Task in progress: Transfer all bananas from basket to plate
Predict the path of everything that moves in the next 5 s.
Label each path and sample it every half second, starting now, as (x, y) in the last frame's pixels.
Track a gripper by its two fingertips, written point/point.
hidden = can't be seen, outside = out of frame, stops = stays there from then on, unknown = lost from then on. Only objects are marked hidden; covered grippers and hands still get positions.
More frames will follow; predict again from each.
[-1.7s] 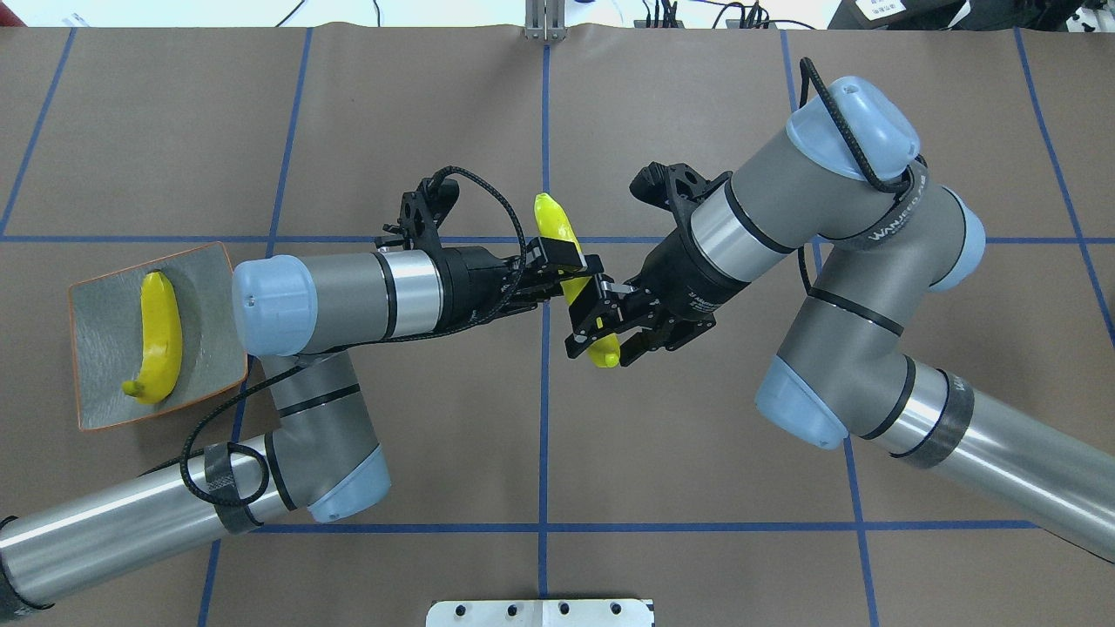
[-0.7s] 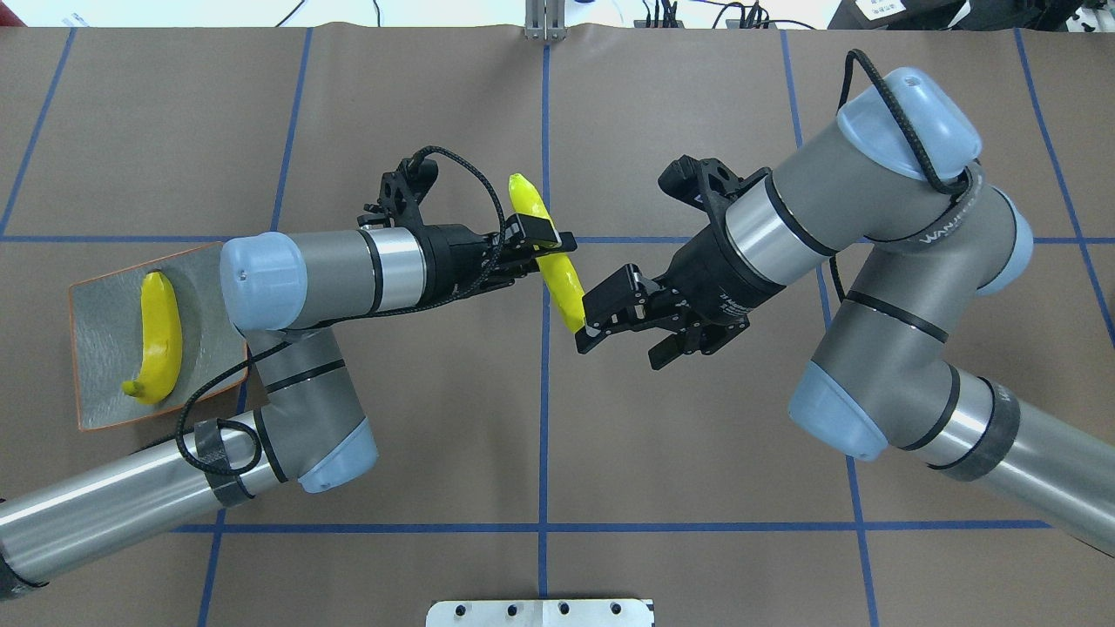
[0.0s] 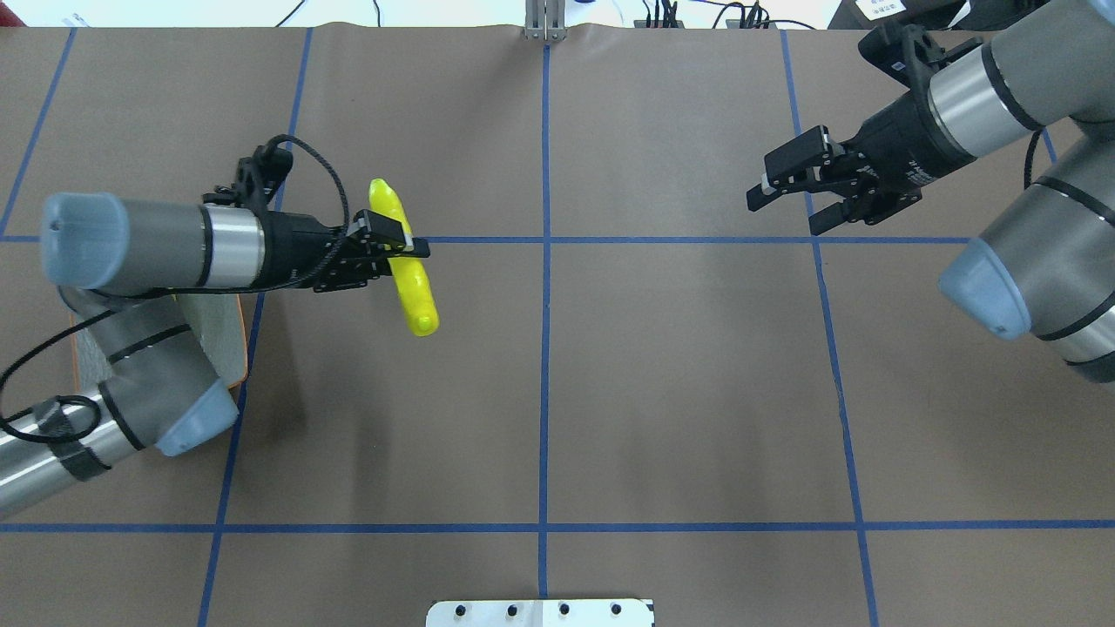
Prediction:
yellow banana: (402, 258) (215, 249) (157, 273) (172, 285) (185, 299) (184, 309) (178, 313) stops
robot's left gripper: (418, 263)/(434, 248) (237, 249)/(253, 233) (171, 280)/(189, 269) (180, 298)/(199, 288) (188, 297)/(210, 287) (157, 290)/(197, 274) (85, 247)/(124, 229) (19, 198)/(65, 191) (23, 186)/(70, 180) (28, 178)/(76, 173) (39, 170)/(88, 166)
robot's right gripper: (748, 206)/(806, 228) (841, 203)/(893, 212) (876, 216)/(928, 221) (876, 216)/(928, 222) (878, 216)/(930, 222) (885, 214)/(938, 220) (941, 212)/(995, 212) (1095, 213)/outside outside outside outside

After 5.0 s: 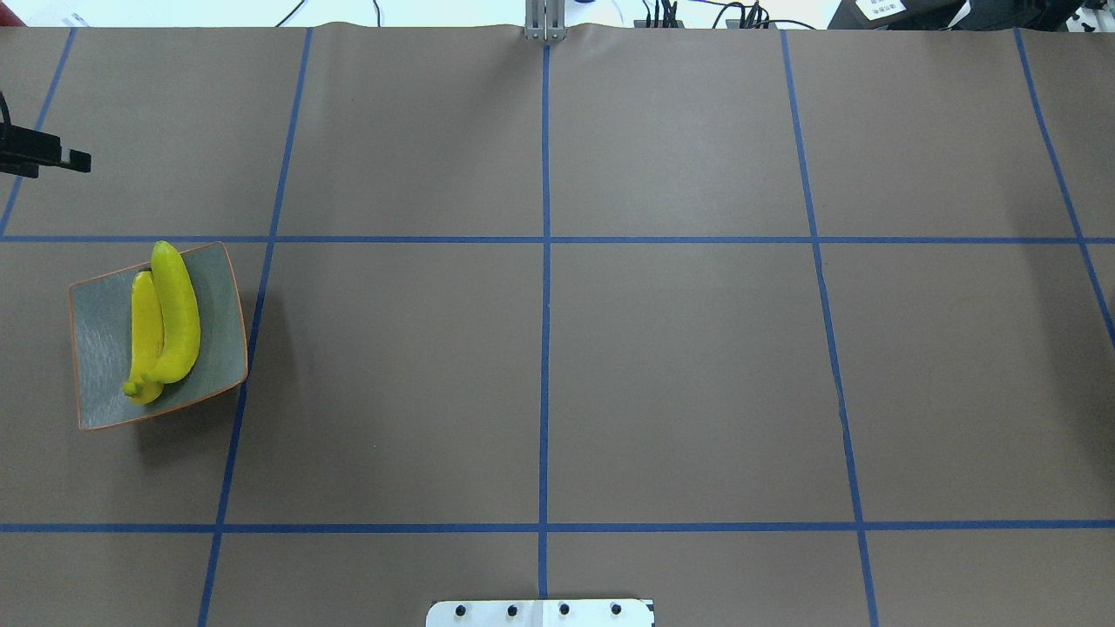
robot's left gripper: (40, 170)/(88, 166) (57, 173)/(106, 171) (64, 171)/(112, 169) (65, 170)/(114, 168) (65, 171)/(114, 169) (65, 171)/(114, 169) (70, 173)/(119, 171) (74, 171)/(123, 170) (76, 175)/(124, 173) (78, 185)/(127, 183) (78, 189)/(126, 187)

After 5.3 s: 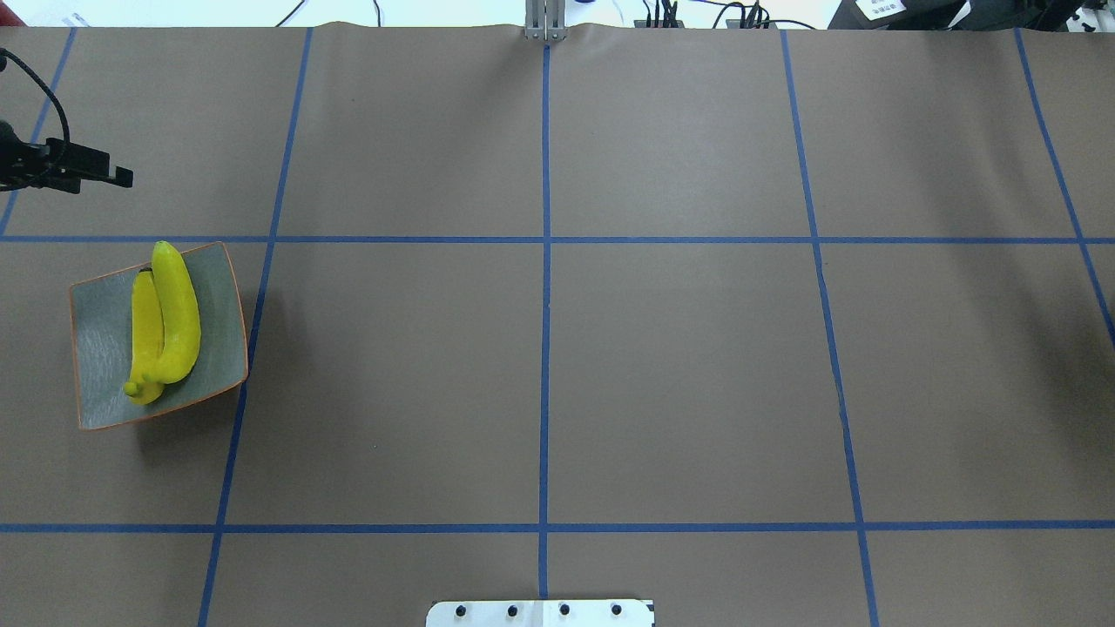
curved yellow banana: hidden (927, 153) (828, 176) (695, 214) (644, 241) (625, 255) stops
robot's left gripper: (83, 186)/(131, 181) (132, 157)/(180, 143) (247, 154)/(292, 125) (367, 183)/(414, 142) (442, 244)/(492, 205) (535, 289)/(590, 256) (553, 291)/(608, 259) (568, 280)/(625, 248) (580, 279)/(638, 248) (594, 289)/(649, 260) (616, 284)/(642, 271)
robot's right gripper: outside (978, 87)/(1006, 98) (799, 116)/(823, 130) (666, 146)/(691, 161) (619, 163)/(645, 180) (597, 181)/(624, 198) stops

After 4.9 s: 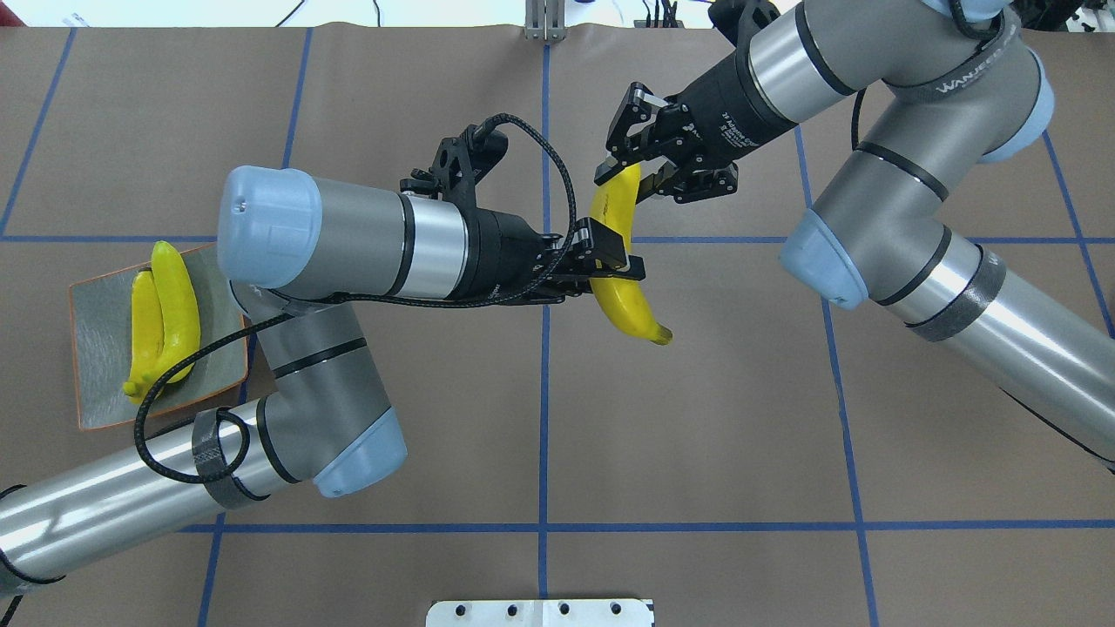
curved yellow banana: (622, 260) (622, 258) (581, 260) (516, 266) (341, 286) (222, 306) (193, 318) (179, 317) (161, 307) (144, 306) (129, 318)
robot's left gripper: (610, 286)/(645, 268) (616, 286)/(641, 273) (610, 285)/(635, 272) (525, 291)/(547, 274) (337, 307)/(353, 285) (226, 323)/(242, 298) (189, 337)/(204, 311) (181, 333)/(196, 306) (148, 323)/(161, 296) (146, 313)/(157, 284) (130, 320)/(150, 253)
robot's right gripper: (599, 180)/(625, 199) (594, 169)/(642, 204) (594, 156)/(657, 203) (613, 143)/(673, 190) (621, 136)/(680, 184) (627, 136)/(684, 183) (625, 140)/(683, 186) (619, 148)/(677, 194) stops

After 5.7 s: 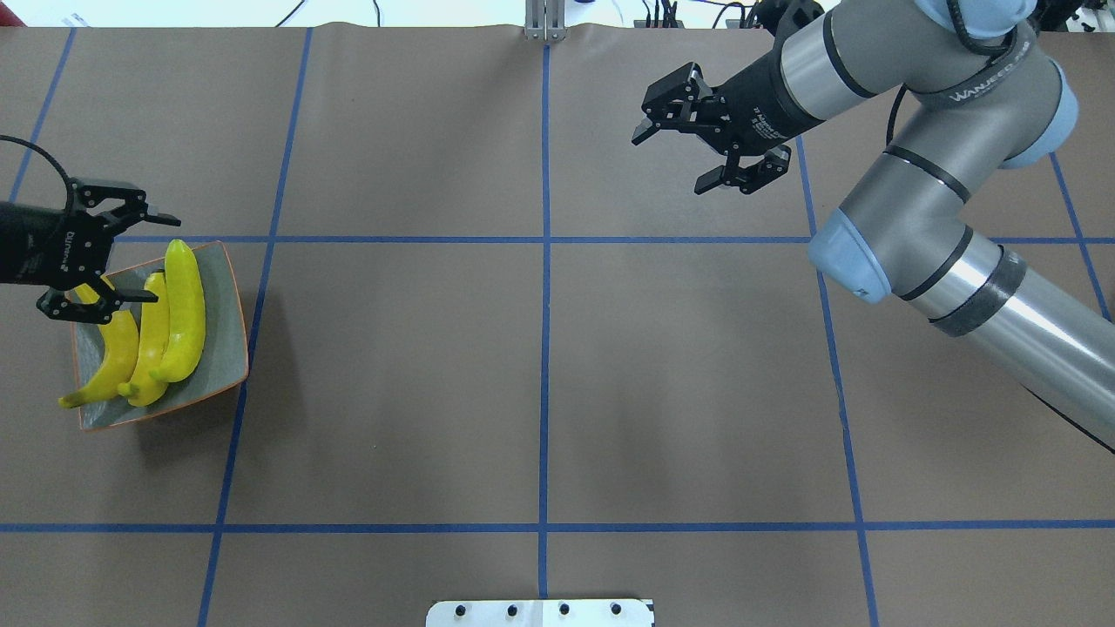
robot's left gripper: (156, 296)/(178, 227) (223, 220)/(259, 156) (297, 212)/(344, 155) (331, 226)/(379, 173) (351, 240)/(398, 189) (366, 248)/(413, 200) (372, 254)/(418, 207) stops
robot's right gripper: (639, 141)/(696, 186) (754, 139)/(809, 171) (942, 159)/(996, 168) (1078, 177)/outside outside outside outside outside outside outside outside

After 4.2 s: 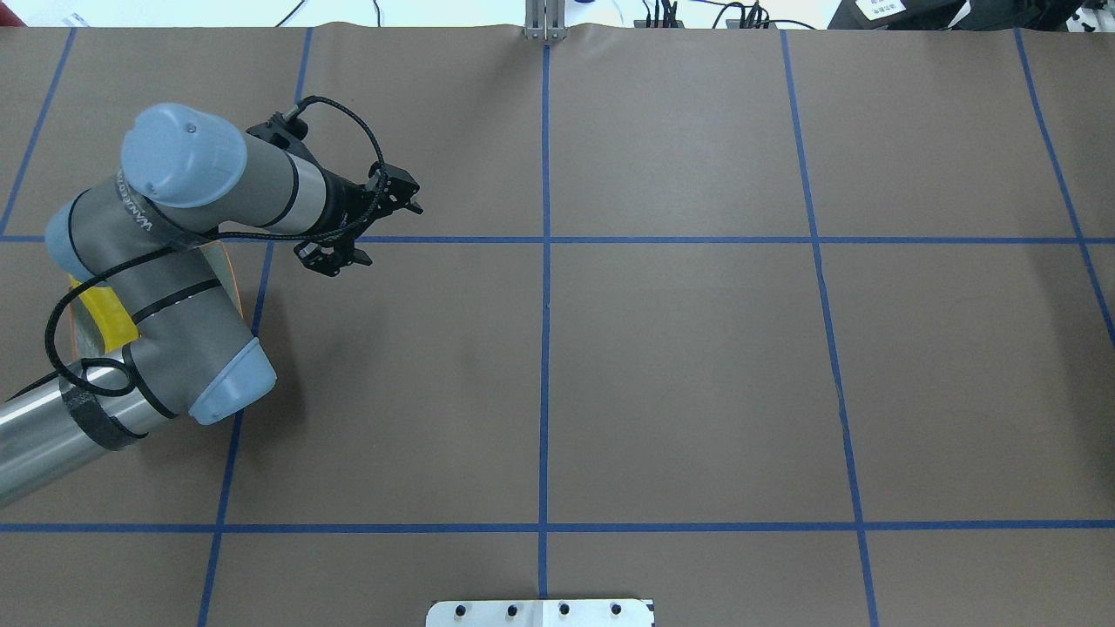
robot's left gripper: (370, 256)/(417, 210) (369, 257)/(416, 211) (369, 258)/(415, 212) (370, 256)/(416, 210) (371, 256)/(418, 210) (372, 256)/(418, 210) (373, 255)/(419, 208) (375, 255)/(421, 209) (389, 247)/(436, 201) (419, 246)/(466, 201) (476, 259)/(524, 214)
robot's right gripper: outside outside outside outside outside outside outside outside outside outside (968, 119)/(981, 135)

